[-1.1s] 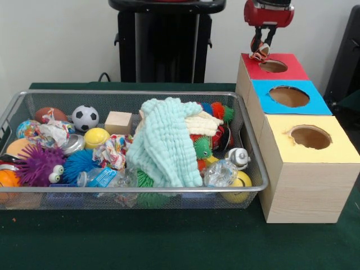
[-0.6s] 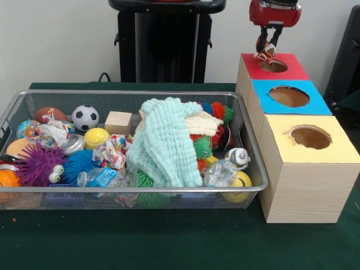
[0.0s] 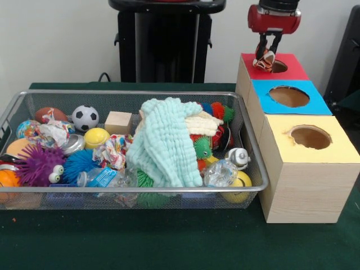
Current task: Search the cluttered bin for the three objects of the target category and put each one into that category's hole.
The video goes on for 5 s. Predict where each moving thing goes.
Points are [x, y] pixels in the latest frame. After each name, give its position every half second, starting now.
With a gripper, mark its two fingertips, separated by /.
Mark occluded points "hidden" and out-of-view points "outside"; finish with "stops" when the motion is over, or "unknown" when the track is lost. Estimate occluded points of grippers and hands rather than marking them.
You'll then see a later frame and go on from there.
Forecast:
crumpled orange and white paper: [264, 60] [263, 61] [272, 60] stops
gripper: [265, 61]/[263, 61] [265, 66]/[262, 66] [272, 66]/[269, 66] [281, 67]/[272, 67] [283, 67]/[267, 67] [284, 66]/[268, 66] [288, 49]/[271, 48] [290, 40]/[272, 40] [287, 38]/[275, 37] [281, 37]/[281, 37] [278, 39]/[278, 39]

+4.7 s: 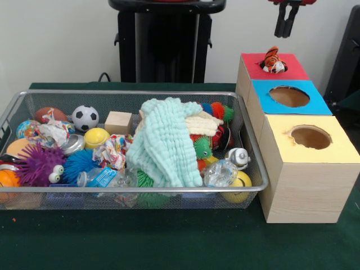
gripper: [281, 37]/[281, 37] [274, 43]/[274, 43] [267, 65]/[267, 65] [266, 81]/[266, 81] [266, 81]/[266, 81] [264, 71]/[264, 71] [263, 62]/[263, 62] [268, 65]/[268, 65] [268, 71]/[268, 71] [265, 83]/[265, 83] [266, 63]/[266, 63]

